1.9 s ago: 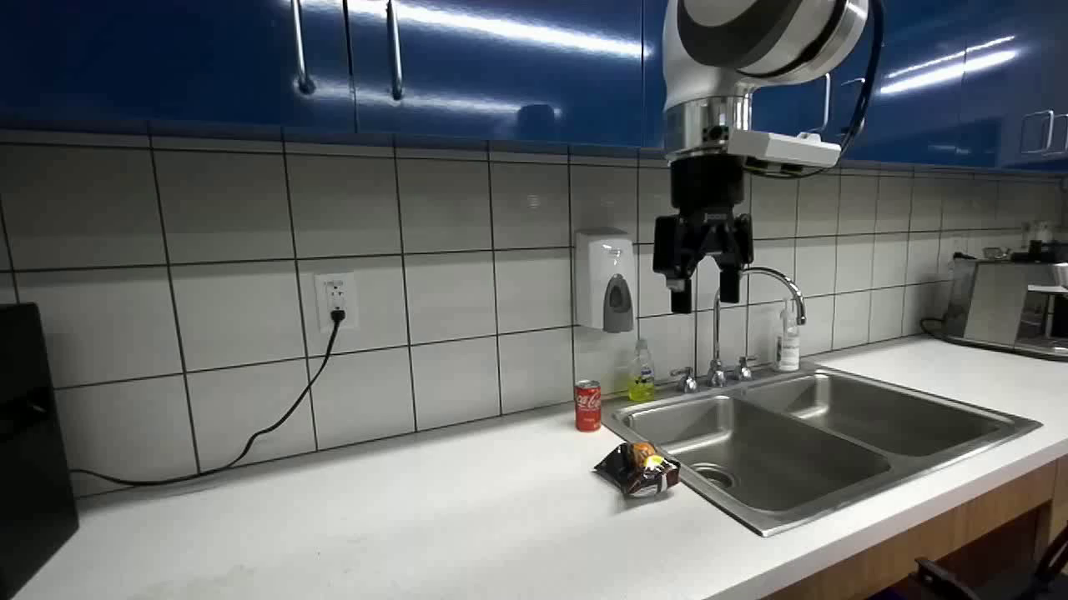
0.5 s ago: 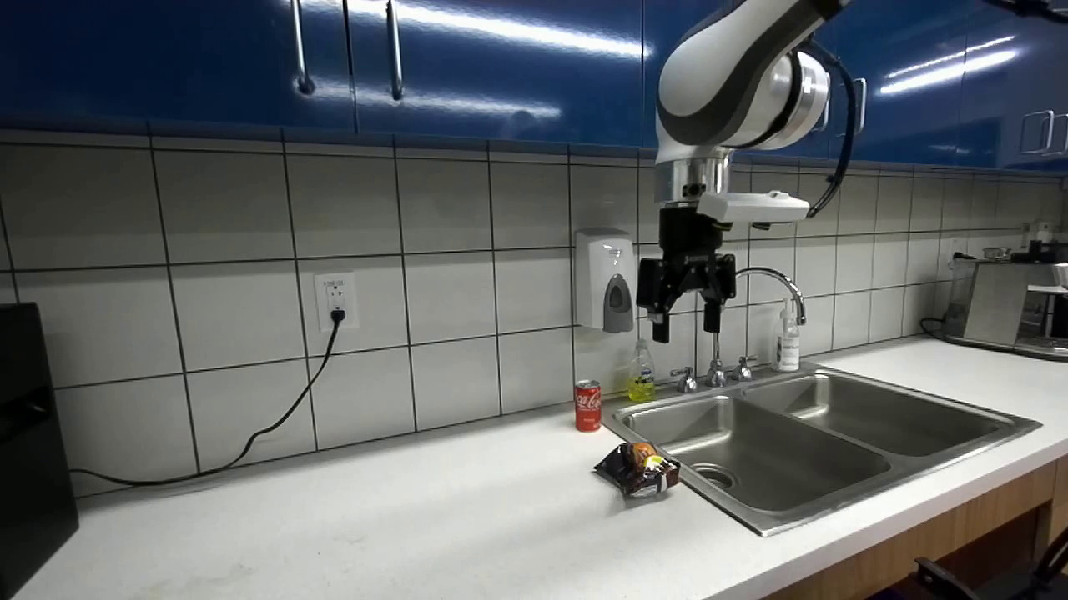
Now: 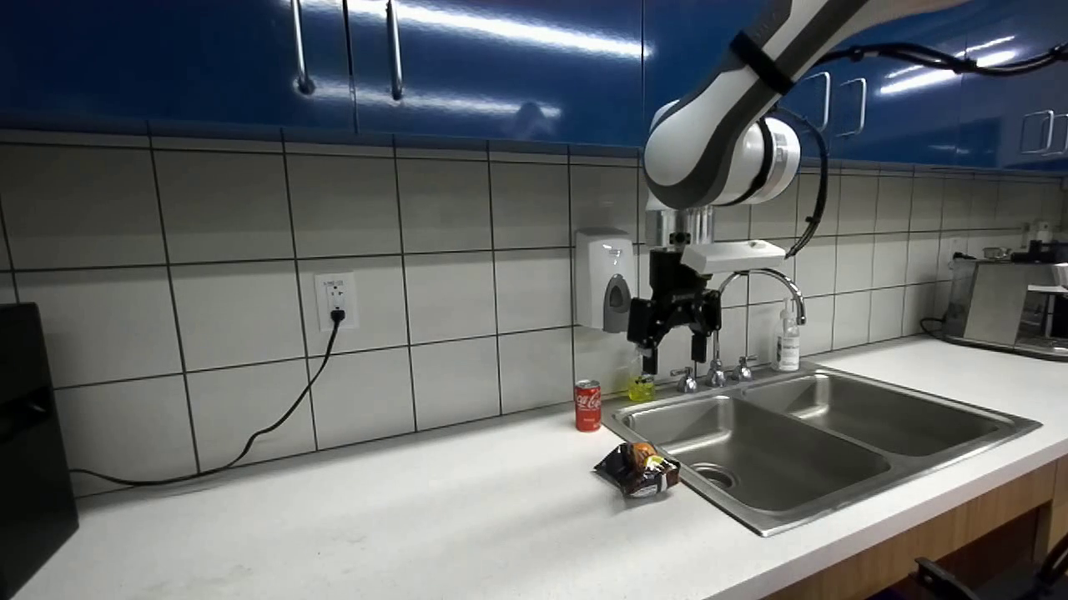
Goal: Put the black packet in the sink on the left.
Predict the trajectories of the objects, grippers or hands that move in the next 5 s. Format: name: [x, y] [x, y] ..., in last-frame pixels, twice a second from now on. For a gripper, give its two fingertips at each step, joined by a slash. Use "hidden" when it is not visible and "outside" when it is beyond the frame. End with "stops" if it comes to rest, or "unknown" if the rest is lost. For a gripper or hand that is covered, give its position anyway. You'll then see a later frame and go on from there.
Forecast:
black snack packet: [637, 470] [637, 470] [637, 470] [637, 470] [637, 470] [637, 470] [637, 471] [636, 466] [635, 460] [633, 447] [639, 424]
gripper: [695, 360]/[653, 372] [681, 391]/[642, 406] [671, 414]/[634, 430] [661, 422]/[625, 439] [655, 439]/[620, 457] [657, 444]/[621, 462] [653, 452]/[630, 464] [644, 460]/[642, 461] [643, 458]/[642, 459] [631, 436]/[630, 436] [635, 413]/[634, 413]

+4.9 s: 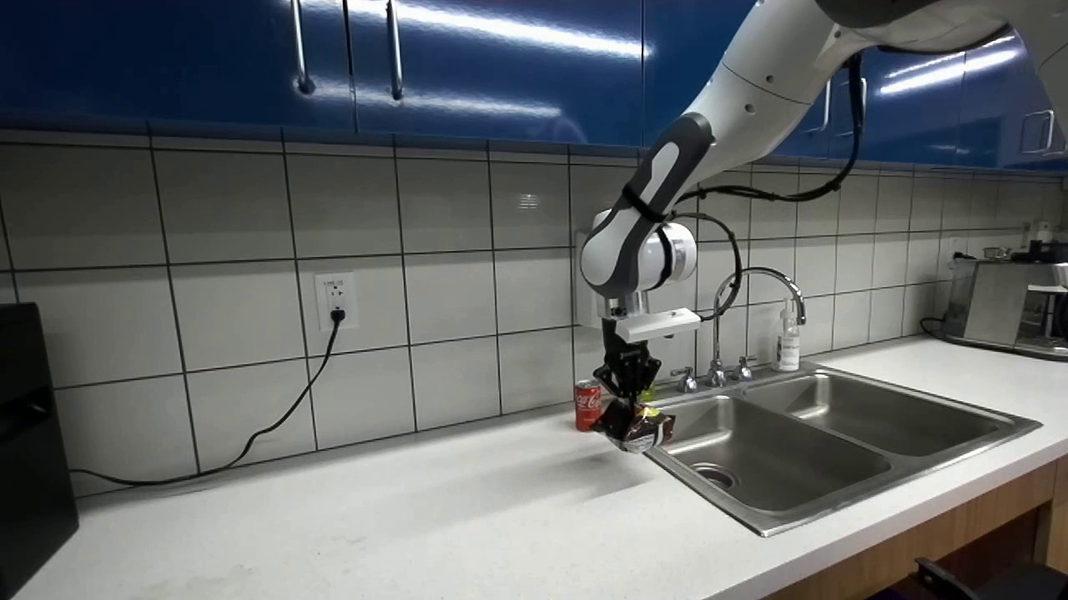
black snack packet: [634, 427] [673, 408] [724, 402] [751, 426] [759, 462] [764, 488] [765, 499] stops
gripper: [632, 415]/[631, 415] [672, 399]/[672, 399] [723, 392]/[723, 392] [751, 415]/[751, 415] [758, 454]/[757, 454] [764, 480]/[764, 481] [766, 493]/[765, 493] [769, 496]/[763, 497] [774, 482]/[743, 488] [749, 447]/[708, 455] [740, 420]/[700, 429]

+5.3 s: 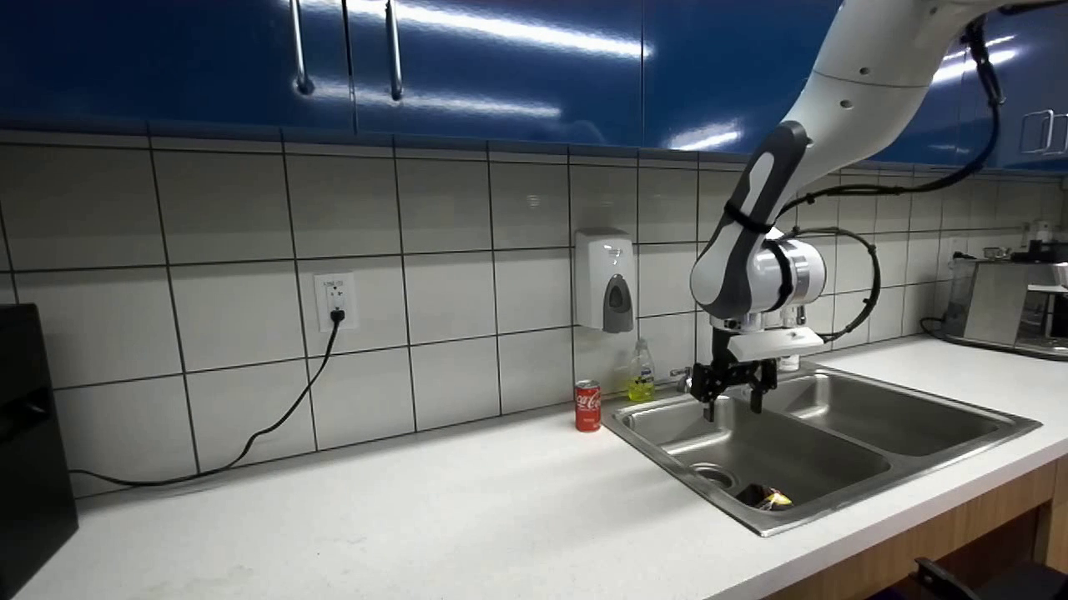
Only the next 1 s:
gripper: [752, 411]/[711, 420] [783, 411]/[739, 423] [801, 407]/[757, 421]

